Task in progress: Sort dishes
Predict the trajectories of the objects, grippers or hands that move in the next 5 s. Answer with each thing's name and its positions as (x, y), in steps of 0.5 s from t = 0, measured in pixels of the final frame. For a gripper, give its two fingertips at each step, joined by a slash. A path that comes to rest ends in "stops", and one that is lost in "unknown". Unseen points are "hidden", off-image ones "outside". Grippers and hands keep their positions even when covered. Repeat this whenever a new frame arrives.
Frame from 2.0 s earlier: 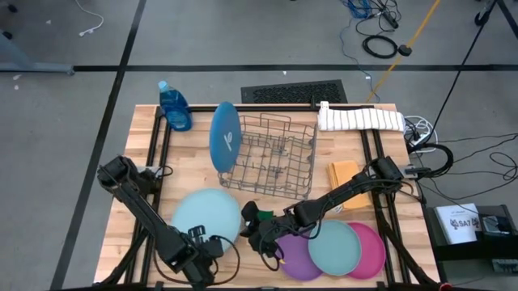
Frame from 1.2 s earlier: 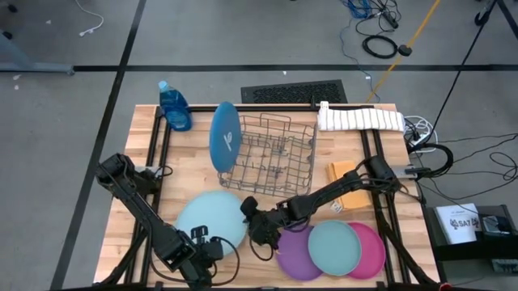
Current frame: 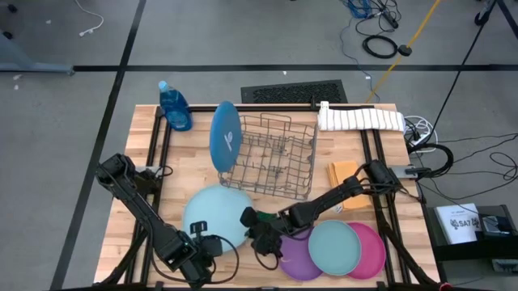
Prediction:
light blue plate: (219, 219) (221, 216) (221, 215) (218, 220) (216, 224) (222, 227) (232, 228) (225, 230) (221, 232) stops
dark blue plate: (225, 137) (226, 132) (226, 127) (226, 122) stops
robot's left gripper: (213, 248)/(213, 256) (220, 243)/(220, 250) (219, 244)/(220, 247) (220, 254)/(220, 254) (220, 257)/(220, 257) (224, 256)/(224, 256) (226, 244)/(226, 244) (226, 246)/(226, 246) (226, 249)/(226, 249) (227, 247)/(227, 247) (227, 242)/(227, 244)
robot's right gripper: (245, 235)/(245, 234) (245, 236)/(244, 235) (245, 237)/(244, 235) (244, 238)/(243, 236) (244, 240)/(241, 237) (246, 239)/(243, 231) (260, 233)/(257, 225) (259, 237)/(254, 225) (253, 246)/(247, 237) (247, 242)/(246, 240) (248, 244)/(248, 244)

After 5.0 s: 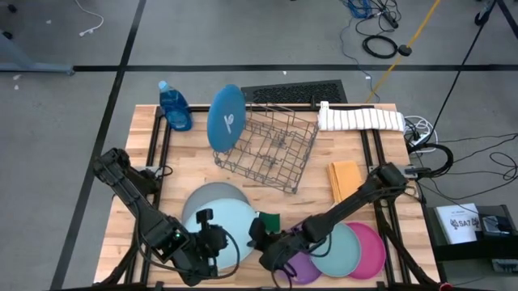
light blue plate: (220, 234) (223, 217) (227, 206) (233, 174) (240, 142) (248, 120) (244, 121) (240, 119) (244, 121) stops
robot's left gripper: (227, 242)/(227, 244) (225, 236)/(224, 251) (222, 226)/(222, 227) (219, 192)/(219, 193) (240, 132)/(240, 132) (252, 112)/(252, 112) (249, 111)/(249, 111) (246, 110)/(246, 110) (250, 113)/(250, 113) (254, 115)/(254, 115) (249, 115)/(250, 116)
robot's right gripper: (248, 244)/(248, 244) (250, 228)/(250, 228) (251, 220)/(249, 217) (265, 185)/(266, 176) (293, 172)/(297, 161) (297, 181)/(300, 170) (298, 183)/(301, 173) (298, 182)/(301, 173) stops

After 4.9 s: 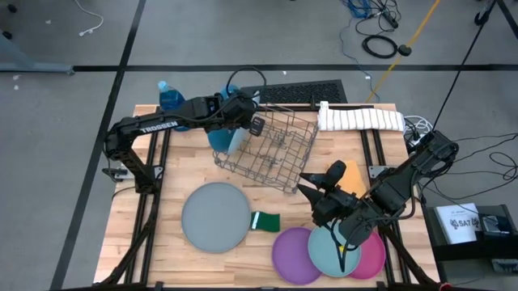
light blue plate: (244, 123) (243, 124) (243, 123) (243, 123) (241, 122) (235, 120) stops
robot's left gripper: (250, 115)/(252, 116) (250, 116)/(252, 118) (240, 111)/(246, 115) (237, 106)/(243, 111) (248, 125)/(253, 131) (227, 115)/(233, 121) (222, 154)/(225, 162) (226, 229)/(226, 238) (229, 251)/(229, 260) (229, 243)/(229, 256) (228, 240)/(229, 251)

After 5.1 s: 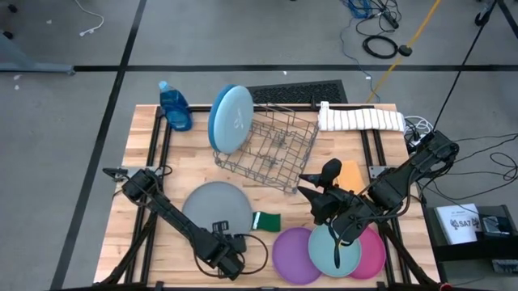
gray plate: (217, 216) (229, 209) (239, 209) (250, 180) (252, 157) (239, 190) (209, 218) (207, 220) (207, 219) (210, 214) (213, 208)
robot's left gripper: (229, 242)/(230, 248) (229, 241)/(229, 241) (239, 242)/(239, 242) (236, 206)/(236, 206) (255, 170)/(255, 170) (267, 153)/(267, 153) (240, 173)/(240, 173) (215, 206)/(215, 206) (206, 242)/(206, 247) (206, 240)/(207, 255) (211, 240)/(211, 241)
robot's right gripper: (298, 186)/(299, 176) (298, 186)/(299, 176) (297, 187)/(299, 177) (297, 187)/(299, 177) (297, 188)/(299, 177) (297, 188)/(298, 177) (298, 189)/(299, 178) (297, 179)/(299, 169) (293, 176)/(295, 165) (287, 176)/(289, 165) (285, 175)/(287, 164)

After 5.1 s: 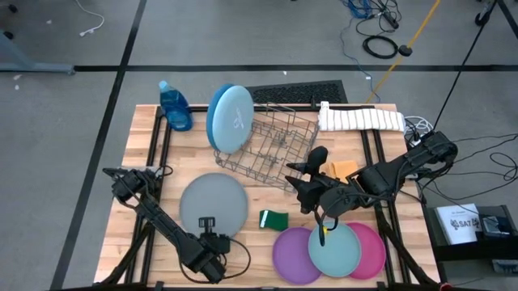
gray plate: (214, 207) (222, 179) (230, 151) (238, 124) (253, 120) (251, 123) (249, 124) (255, 127) (253, 126) stops
robot's left gripper: (212, 239)/(212, 240) (213, 243)/(213, 243) (207, 219)/(207, 219) (225, 167)/(225, 167) (248, 147)/(248, 147) (248, 138)/(248, 138) (245, 134)/(245, 134) (250, 141)/(250, 141) (248, 135)/(248, 135) (248, 129)/(249, 129) (248, 130)/(249, 130)
robot's right gripper: (285, 175)/(287, 165) (284, 176)/(286, 166) (284, 176)/(286, 165) (284, 173)/(286, 163) (284, 172)/(286, 162) (284, 173)/(286, 162) (284, 173)/(286, 162) (284, 173)/(286, 162) (283, 179)/(283, 168) (268, 166)/(270, 156) (255, 151)/(257, 141)

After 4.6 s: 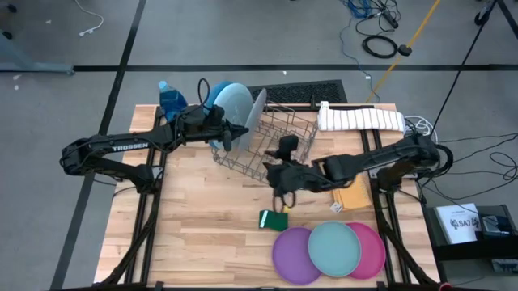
gray plate: (252, 123) (251, 125) (249, 126) (248, 128) (244, 128) (248, 127) (245, 123) (238, 120) stops
robot's left gripper: (248, 129)/(249, 129) (249, 130)/(249, 131) (249, 130)/(249, 131) (248, 130)/(250, 133) (240, 125)/(240, 128) (239, 123)/(241, 127) (233, 116)/(233, 121) (231, 137)/(229, 143) (233, 160)/(231, 167) (239, 184)/(239, 191) (254, 211)/(254, 218)
robot's right gripper: (264, 162)/(265, 152) (255, 146)/(258, 136) (254, 127)/(259, 117) (252, 126)/(257, 117) (249, 127)/(253, 118) (247, 130)/(252, 121) (244, 119)/(249, 110) (234, 123)/(238, 114) (227, 143)/(229, 132) (248, 171)/(249, 160) (274, 204)/(276, 193)

